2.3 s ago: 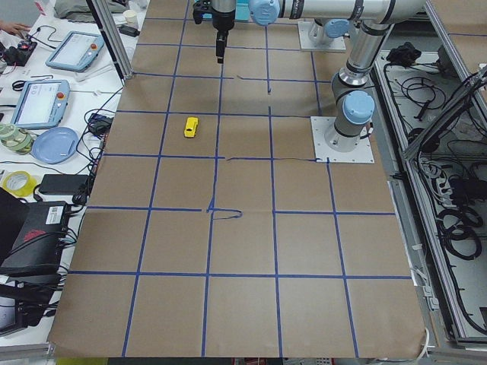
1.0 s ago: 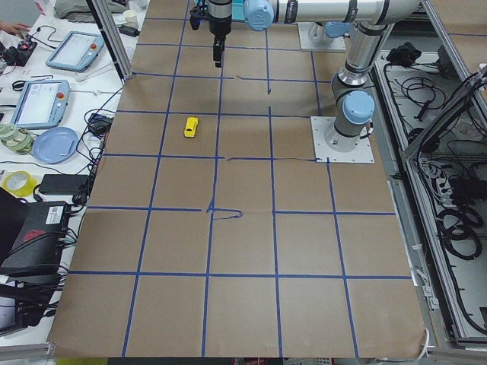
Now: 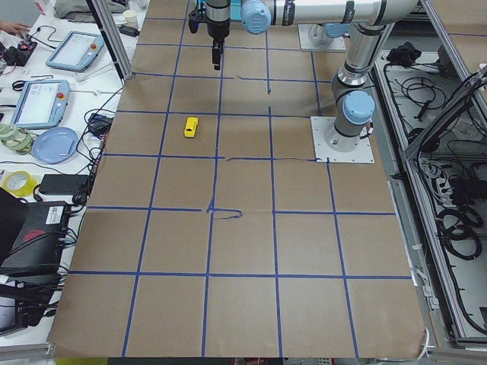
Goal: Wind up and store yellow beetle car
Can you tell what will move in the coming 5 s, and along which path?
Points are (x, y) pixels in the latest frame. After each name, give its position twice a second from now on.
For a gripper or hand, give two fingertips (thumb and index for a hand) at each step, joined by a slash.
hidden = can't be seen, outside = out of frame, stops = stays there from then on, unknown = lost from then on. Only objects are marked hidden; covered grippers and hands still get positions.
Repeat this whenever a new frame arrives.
person's hand: (24, 37)/(30, 30) (24, 37)/(30, 30) (24, 37)/(30, 30) (24, 37)/(30, 30) (24, 37)/(30, 30) (22, 35)/(29, 29) (17, 27)/(27, 25) outside outside outside (17, 34)/(24, 30)
robot's left gripper: (218, 70)/(220, 55) (218, 69)/(220, 53) (218, 67)/(220, 52) (216, 68)/(212, 53) (212, 77)/(198, 64) (208, 94)/(191, 85) (203, 116)/(185, 109) (201, 127)/(184, 122) (200, 130)/(182, 126) (196, 131)/(183, 128) (192, 126)/(183, 124)

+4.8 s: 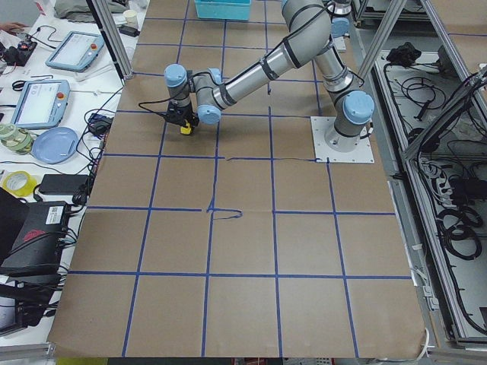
yellow beetle toy car: (187, 125) (187, 123) (188, 123) (189, 125) (188, 127) (188, 130) (187, 132) (187, 133) (187, 135) (187, 137) (186, 140)
robot's left gripper: (193, 129)/(184, 126) (193, 126)/(183, 123) (194, 127)/(184, 125) (194, 128)/(185, 126) (194, 132)/(185, 130) (194, 135)/(184, 134) (193, 136)/(184, 135) (194, 137)/(184, 136) (193, 140)/(183, 139) (193, 142)/(183, 141) (192, 144)/(182, 143)

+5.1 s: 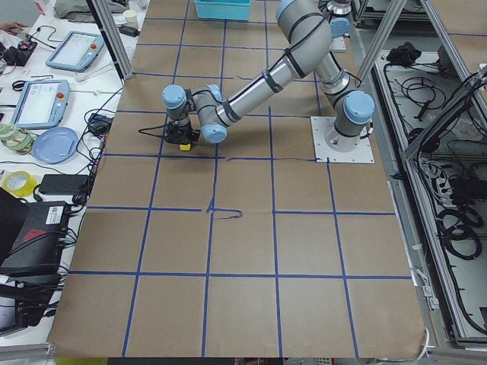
yellow beetle toy car: (186, 140) (189, 124) (193, 107) (198, 85) (203, 62) (204, 58) stops
robot's left gripper: (192, 144)/(182, 143) (190, 140)/(174, 137) (184, 124)/(164, 116) (188, 100)/(173, 86) (198, 66)/(193, 50) (208, 59)/(208, 42) (222, 58)/(224, 43) (228, 63)/(231, 47) stops
robot's right gripper: outside outside outside outside outside outside outside (230, 8)/(218, 1) (224, 28)/(209, 23) (216, 43)/(199, 40) (214, 53)/(198, 52)

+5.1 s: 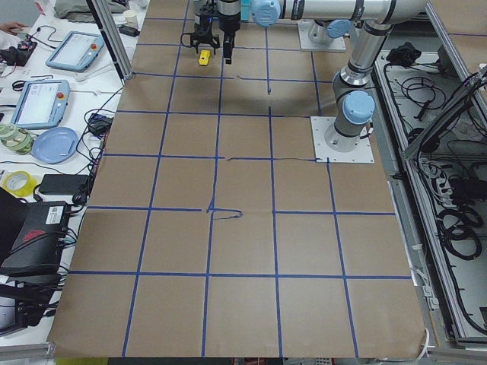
robot's right gripper: (214, 54)/(198, 53) (211, 59)/(202, 59) (208, 44)/(200, 43) (212, 5)/(204, 3) outside outside (230, 4)/(223, 3) (231, 4)/(221, 3) outside outside outside

